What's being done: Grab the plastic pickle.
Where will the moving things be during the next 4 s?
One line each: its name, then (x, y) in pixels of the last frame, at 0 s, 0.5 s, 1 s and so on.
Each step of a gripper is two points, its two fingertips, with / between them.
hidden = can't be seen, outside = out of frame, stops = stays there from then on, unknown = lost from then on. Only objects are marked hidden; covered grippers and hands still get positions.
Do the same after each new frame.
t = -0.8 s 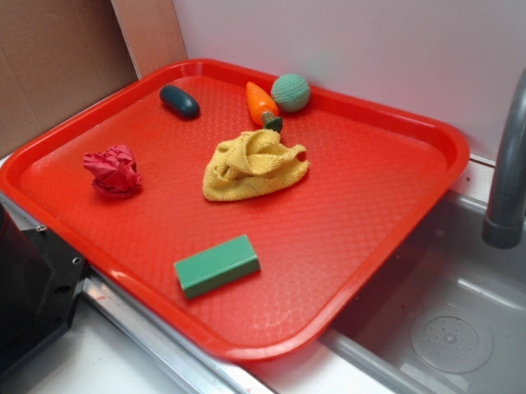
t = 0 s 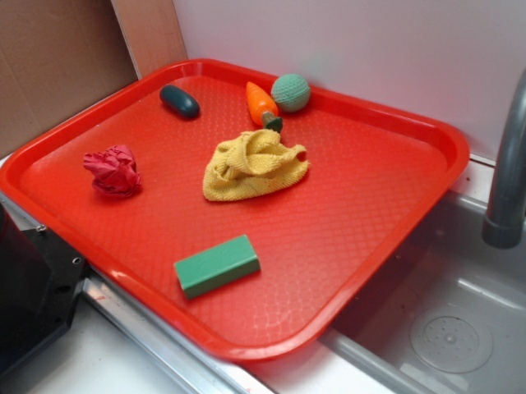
dark green plastic pickle: (179, 101) (179, 101) (179, 101) (179, 101) (179, 101) (183, 100) (185, 92) (178, 55) (135, 39)
robot's right gripper: outside (58, 8)/outside (122, 47)/(180, 22) (156, 79)/(205, 58) (157, 104)/(203, 86) (170, 105)/(198, 91) (166, 102)/(196, 89) (164, 59)/(201, 53) (139, 33)/(176, 33)

